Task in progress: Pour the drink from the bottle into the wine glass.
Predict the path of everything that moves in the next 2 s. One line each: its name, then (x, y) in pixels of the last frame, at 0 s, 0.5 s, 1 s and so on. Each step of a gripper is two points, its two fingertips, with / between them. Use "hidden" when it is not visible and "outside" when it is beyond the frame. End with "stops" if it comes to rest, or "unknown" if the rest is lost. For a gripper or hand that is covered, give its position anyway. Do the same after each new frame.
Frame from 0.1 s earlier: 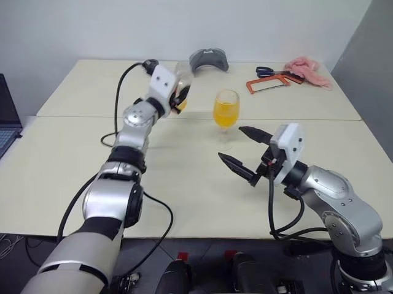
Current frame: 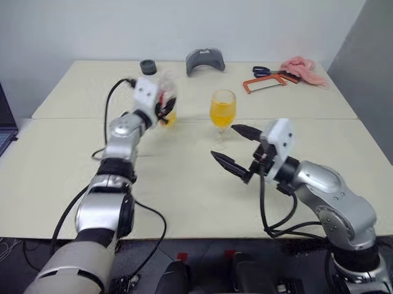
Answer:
clear bottle with red stripe: (166, 100) (148, 112) (137, 119) (139, 118) (141, 117)
left gripper: (155, 94)/(176, 97) (136, 105)/(158, 107) (124, 118)/(148, 120) (122, 134)/(149, 138) (121, 145)/(148, 149)
right gripper: (211, 151)/(231, 126) (196, 151)/(216, 126) (194, 159)/(212, 135) (216, 169)/(236, 150) (233, 162)/(257, 151)

